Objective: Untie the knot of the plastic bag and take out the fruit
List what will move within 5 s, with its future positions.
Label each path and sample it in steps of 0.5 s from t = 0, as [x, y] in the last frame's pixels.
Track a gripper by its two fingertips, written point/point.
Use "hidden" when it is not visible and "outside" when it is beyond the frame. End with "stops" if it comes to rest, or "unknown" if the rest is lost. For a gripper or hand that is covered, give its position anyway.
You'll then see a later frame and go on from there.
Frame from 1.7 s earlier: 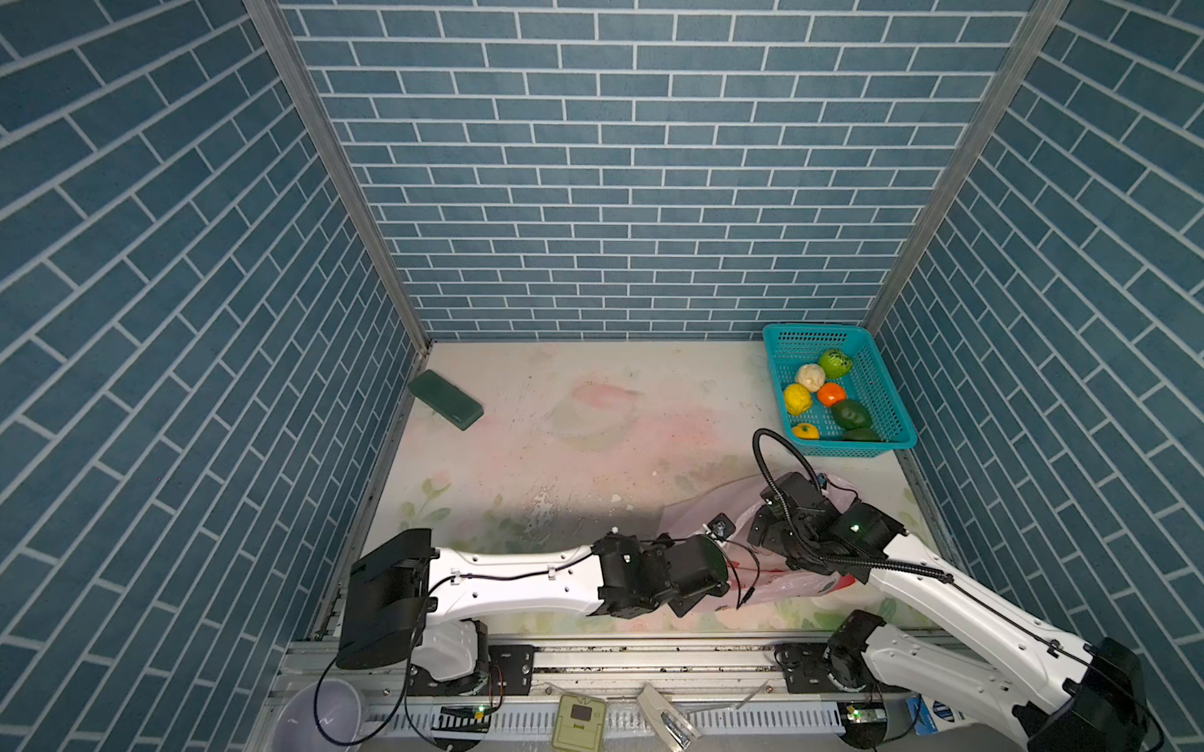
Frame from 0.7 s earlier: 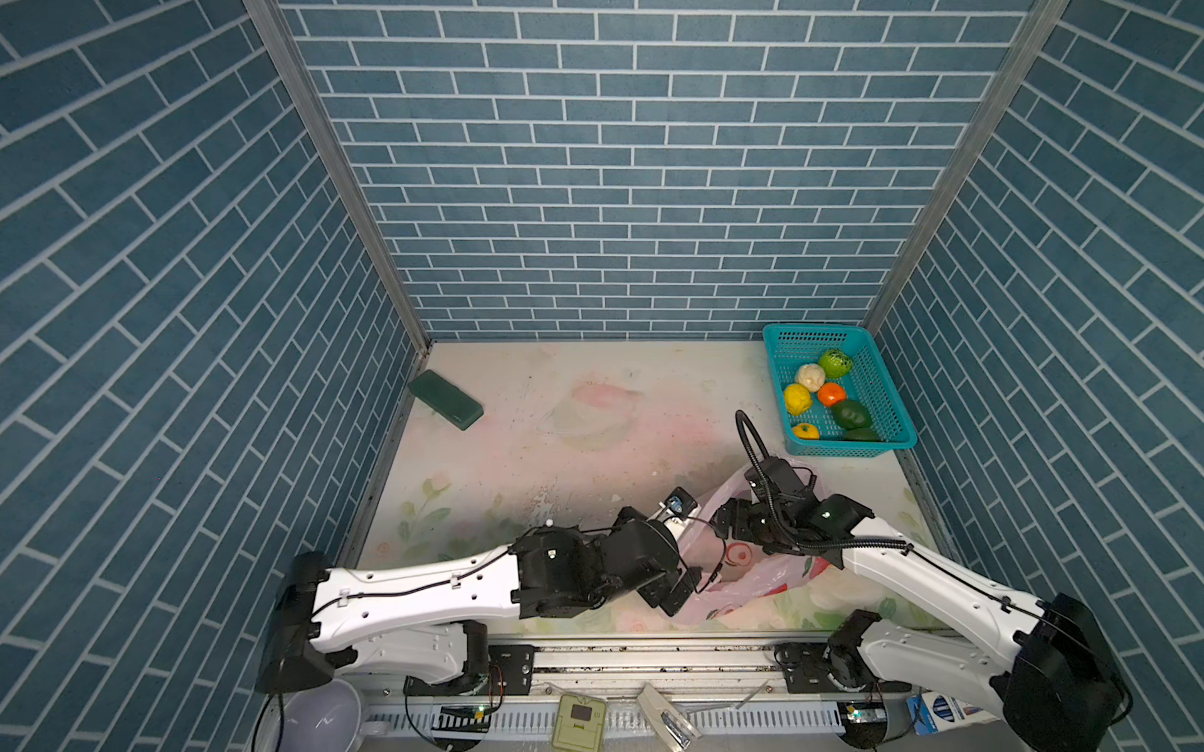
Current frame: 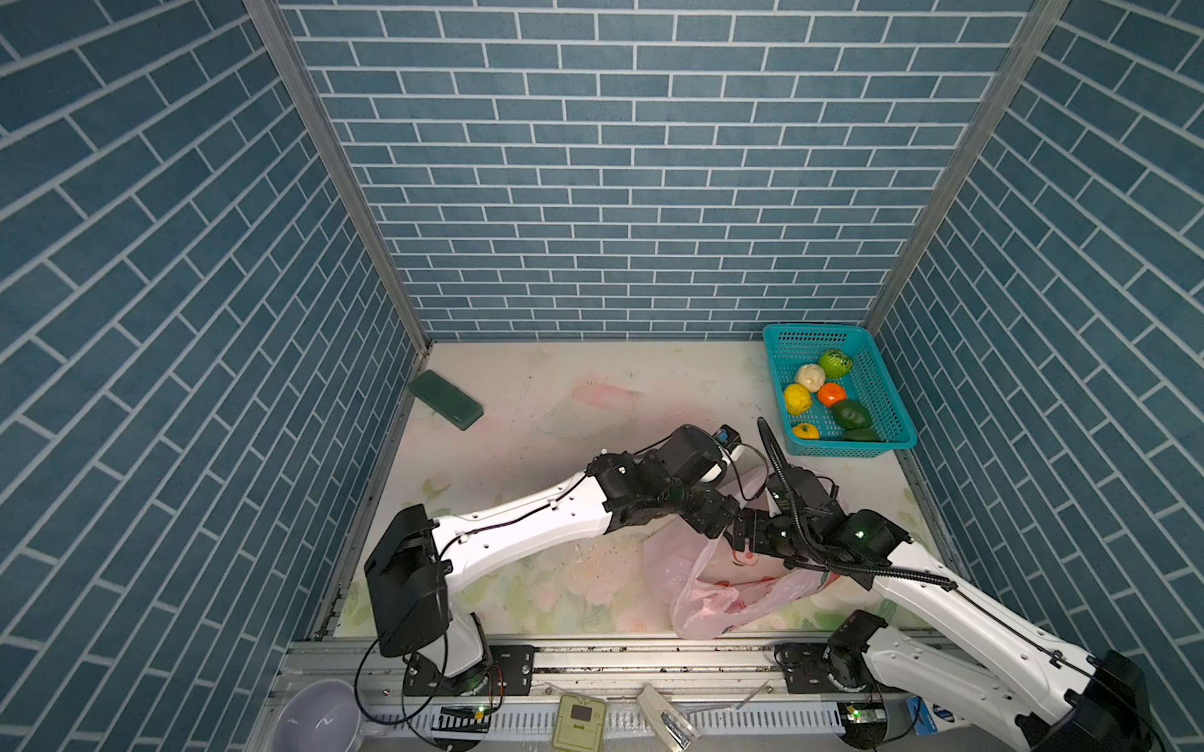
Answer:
pink plastic bag: [734, 562] [731, 553] [718, 540] [702, 526] [702, 525] [706, 523] [710, 526] [715, 523] stops
robot's left gripper: [704, 483]/[737, 511] [739, 488]/[755, 501] [705, 473]/[706, 474] [686, 479]/[686, 479] [697, 479]/[698, 480] [707, 479]/[708, 479] [691, 516]/[692, 517] [707, 503]/[708, 503] [685, 523]/[685, 523] [669, 513]/[670, 514] [659, 512]/[660, 512]
robot's right gripper: [723, 529]/[765, 537] [725, 540]/[766, 547] [718, 527]/[759, 532] [693, 485]/[732, 493] [682, 494]/[717, 504] [672, 501]/[703, 512] [700, 456]/[731, 473] [687, 451]/[722, 471] [683, 450]/[712, 465] [692, 463]/[714, 475] [688, 465]/[709, 476]

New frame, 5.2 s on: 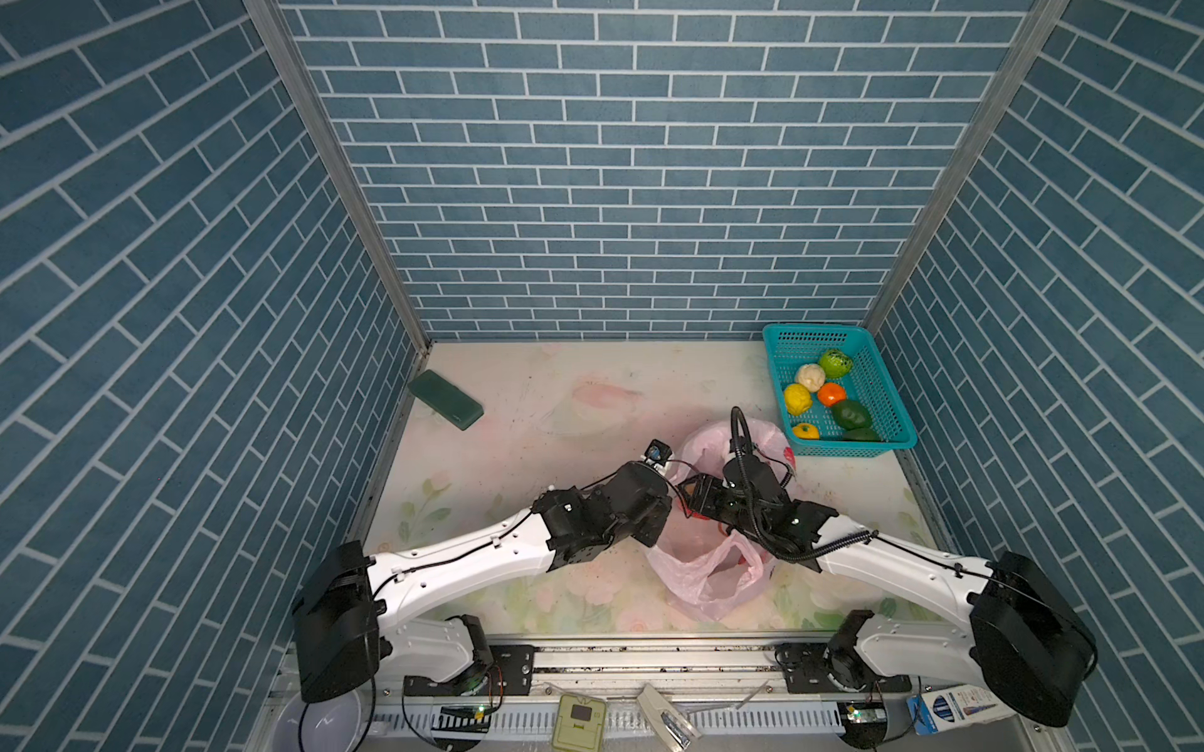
pink plastic bag: [720, 519] [720, 519] [722, 521] [720, 523] [724, 523] [726, 523] [723, 523] [721, 523] [717, 522] [701, 513] [675, 498]
red-yellow apple: [694, 494] [692, 519] [702, 528] [717, 500] [772, 459] [808, 412] [824, 392] [826, 408] [826, 427] [826, 427] hidden
robot's left gripper: [657, 500]/[658, 500] [661, 475]/[662, 475] [656, 467]/[656, 468] [656, 468]/[656, 469] [655, 469]/[656, 469] [656, 469]/[656, 469] [653, 469]/[653, 470] [650, 470]/[650, 470] [645, 464]/[646, 465] [634, 450]/[635, 451] [614, 415]/[615, 416]
robot's right gripper: [680, 486]/[702, 494] [680, 511]/[705, 513] [691, 519]/[715, 520] [702, 486]/[726, 486] [765, 440]/[789, 452] [802, 393]/[821, 411] [821, 369]/[839, 386] [816, 372]/[846, 396] [826, 355]/[858, 380] [811, 391]/[840, 417] [782, 422]/[808, 446]

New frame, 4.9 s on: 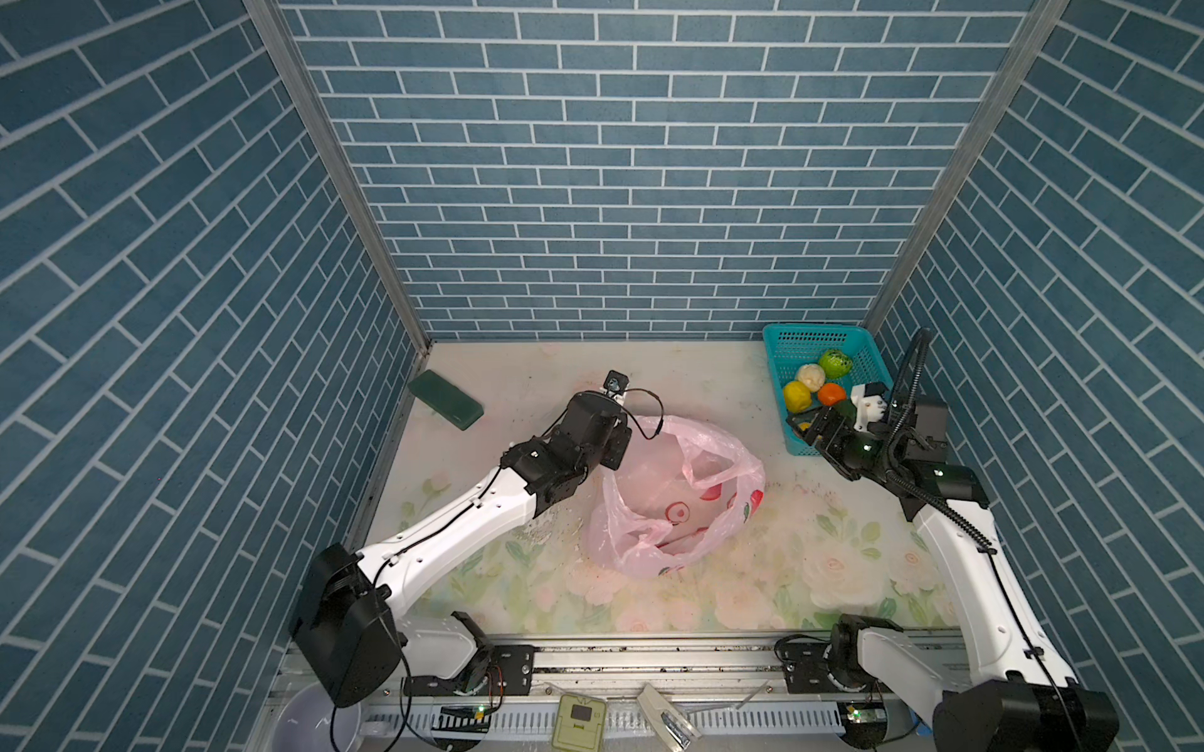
pink plastic bag: [674, 496] [681, 507] [687, 518] stops
robot's left gripper: [613, 422]/[614, 422] [633, 421]/[633, 421] [669, 504]/[670, 504] [656, 498]/[693, 531] [612, 473]/[657, 506] [499, 459]/[554, 468] [460, 464]/[512, 465] [472, 454]/[520, 455] [464, 450]/[512, 448] stops
robot's right gripper: [788, 419]/[814, 443] [771, 421]/[796, 443] [747, 426]/[772, 445] [743, 433]/[768, 453] [747, 436]/[776, 454] [786, 428]/[828, 440] [799, 432]/[844, 440] [799, 428]/[845, 432] stops

